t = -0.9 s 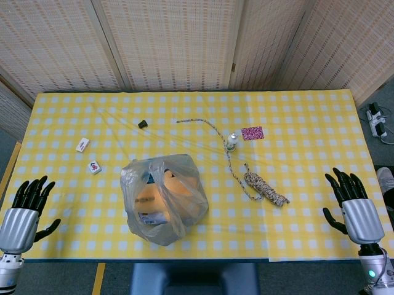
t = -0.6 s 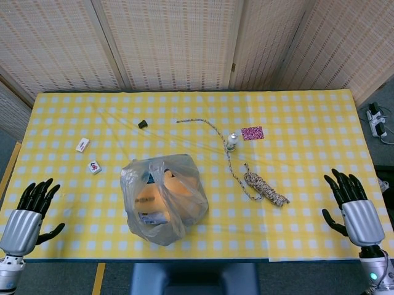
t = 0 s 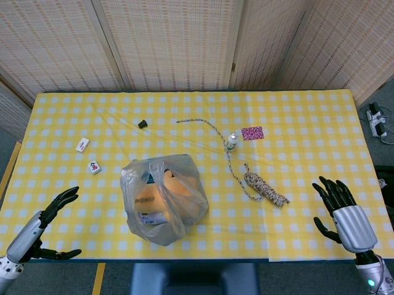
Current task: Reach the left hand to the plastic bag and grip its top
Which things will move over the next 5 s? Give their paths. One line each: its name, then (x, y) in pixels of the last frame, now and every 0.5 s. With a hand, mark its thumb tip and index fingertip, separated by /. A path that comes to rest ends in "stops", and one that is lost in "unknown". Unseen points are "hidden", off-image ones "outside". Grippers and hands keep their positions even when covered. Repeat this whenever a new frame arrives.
left robot hand: (81, 251)/(78, 188) (95, 252)/(105, 184) (110, 240)/(122, 175) (123, 238)/(141, 174) (134, 239)/(158, 175) (145, 238)/(169, 174) (156, 243)/(186, 179) (161, 240)/(195, 178) (164, 233)/(200, 171) (165, 228)/(201, 172) (161, 221)/(189, 188)
right robot hand: (315, 218)/(313, 184) (312, 222)/(309, 188) (307, 225)/(302, 192) (306, 226)/(300, 192) (307, 226)/(300, 192) stops

